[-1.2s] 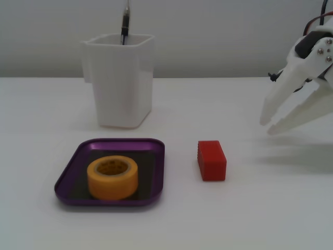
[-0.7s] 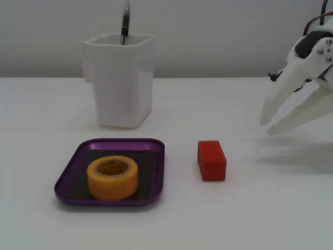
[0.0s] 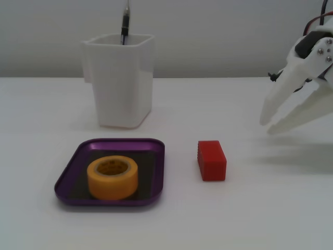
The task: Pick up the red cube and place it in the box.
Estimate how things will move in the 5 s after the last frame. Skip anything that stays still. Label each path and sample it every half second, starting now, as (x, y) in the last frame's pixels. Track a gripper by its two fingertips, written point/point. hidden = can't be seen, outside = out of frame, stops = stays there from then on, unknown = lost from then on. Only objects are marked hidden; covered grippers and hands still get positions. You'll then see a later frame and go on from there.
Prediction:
red cube: (212, 160) (212, 160) (212, 160) (212, 160) (212, 160) (204, 153) (165, 113) (135, 107) (128, 133) (133, 135) (123, 148)
gripper: (275, 159)/(274, 158) (270, 148)/(269, 147) (248, 68)/(247, 65) (235, 142)/(205, 138) (217, 155)/(190, 153) (227, 174)/(200, 173) (186, 145)/(180, 143) (134, 133)/(127, 130) (130, 146)/(123, 144) (131, 147)/(125, 145) (137, 149)/(121, 145)

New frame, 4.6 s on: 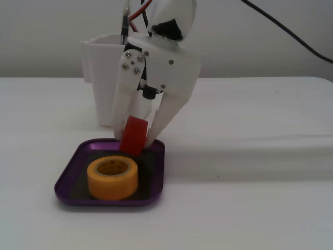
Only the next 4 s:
red cube: (134, 136) (121, 151) stops
gripper: (135, 148)/(129, 146) (139, 149)/(121, 145) (143, 25)/(121, 11) outside (251, 90)/(240, 73) (273, 143)/(257, 131) (285, 161)/(283, 160) stops

